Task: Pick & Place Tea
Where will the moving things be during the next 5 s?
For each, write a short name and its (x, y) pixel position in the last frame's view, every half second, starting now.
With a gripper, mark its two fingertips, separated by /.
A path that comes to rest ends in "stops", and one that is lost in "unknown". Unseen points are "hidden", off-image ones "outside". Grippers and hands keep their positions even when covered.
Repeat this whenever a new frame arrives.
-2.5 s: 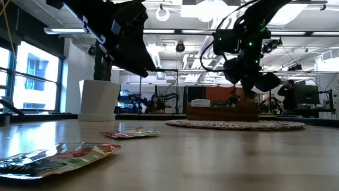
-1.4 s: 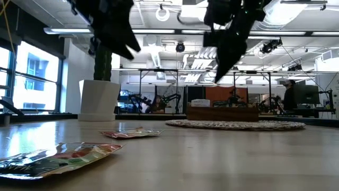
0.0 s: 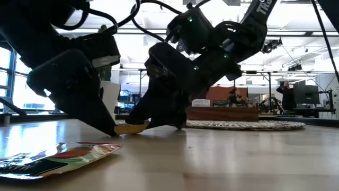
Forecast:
orange and red tea packet: (131, 128) (141, 129) (179, 101) (222, 89) (241, 96) (242, 101) (243, 105) stops
glossy fruit-print tea packet: (56, 159) (56, 159) (56, 159) (56, 159) (56, 159) (56, 159) (56, 159) (56, 159) (56, 159) (121, 140) (156, 131)
robot's left gripper: (115, 136)/(116, 139) (115, 136)/(116, 140) (117, 134)/(119, 138) (119, 131)/(122, 135) (120, 129)/(124, 133) (120, 129)/(124, 133) (120, 129)/(124, 133) (132, 119)/(133, 118) (86, 125)/(55, 124) (116, 152)/(110, 160) (139, 140)/(148, 143)
robot's right gripper: (129, 127)/(133, 133) (149, 123)/(149, 124) (175, 94)/(175, 94) (236, 84)/(236, 84) (243, 88)/(243, 88) (245, 89)/(244, 88) (243, 89)/(242, 85) (197, 37)/(196, 41) (204, 18)/(201, 26) (197, 30)/(195, 37) (193, 55)/(192, 57)

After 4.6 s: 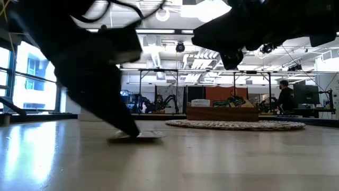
glossy fruit-print tea packet: (138, 135) (161, 129) (155, 129) (149, 129) (143, 129) stops
robot's left gripper: (122, 150)/(122, 157) (142, 138)/(152, 140) (141, 103)/(150, 104) (121, 113)/(131, 116) (124, 129)/(134, 130) (118, 133)/(128, 130) (117, 125)/(126, 123) (117, 129)/(126, 128) (136, 124)/(146, 120) (121, 108)/(130, 105) (119, 132)/(128, 133)
robot's right gripper: (195, 33)/(193, 39) (193, 61)/(191, 61) (184, 88)/(180, 84) (160, 131)/(156, 120) (166, 135)/(163, 126) (190, 124)/(188, 116) (171, 108)/(177, 112) (165, 121)/(172, 128) (163, 124)/(171, 131) (161, 121)/(169, 129) (158, 114)/(166, 122)

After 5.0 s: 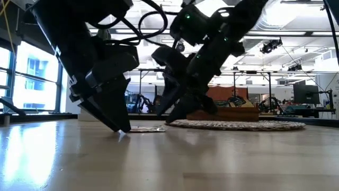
glossy fruit-print tea packet: (146, 129) (148, 129) (148, 128) (148, 128) (151, 128) (155, 128) (167, 120) (224, 77) (242, 90) (243, 104) (243, 108)
robot's left gripper: (119, 132)/(128, 133) (125, 130)/(134, 130) (143, 129)/(152, 127) (122, 113)/(132, 111) (132, 133)/(142, 135) (135, 133)/(146, 135) (134, 131)/(144, 133) (139, 123)/(149, 123) (142, 124)/(152, 124) (143, 124)/(153, 124) (138, 114)/(148, 114)
robot's right gripper: (158, 114)/(166, 122) (165, 125)/(174, 131) (162, 123)/(171, 130) (161, 123)/(169, 129) (159, 121)/(167, 128) (165, 126)/(171, 130) (174, 123)/(174, 124) (225, 59)/(225, 59) (241, 80)/(241, 80) (245, 94)/(245, 94) (248, 86)/(248, 82)

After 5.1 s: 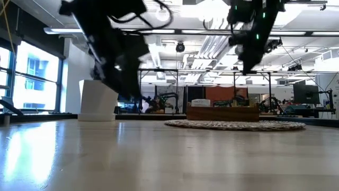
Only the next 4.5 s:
robot's left gripper: (134, 101)/(144, 100) (82, 55)/(90, 52) (84, 53)/(86, 44) (80, 71)/(81, 63) (80, 71)/(80, 65) (78, 73)/(75, 67) stops
robot's right gripper: (245, 78)/(246, 75) (243, 42)/(244, 44) (275, 13)/(266, 19) (271, 38)/(264, 43) (264, 52)/(259, 57) stops

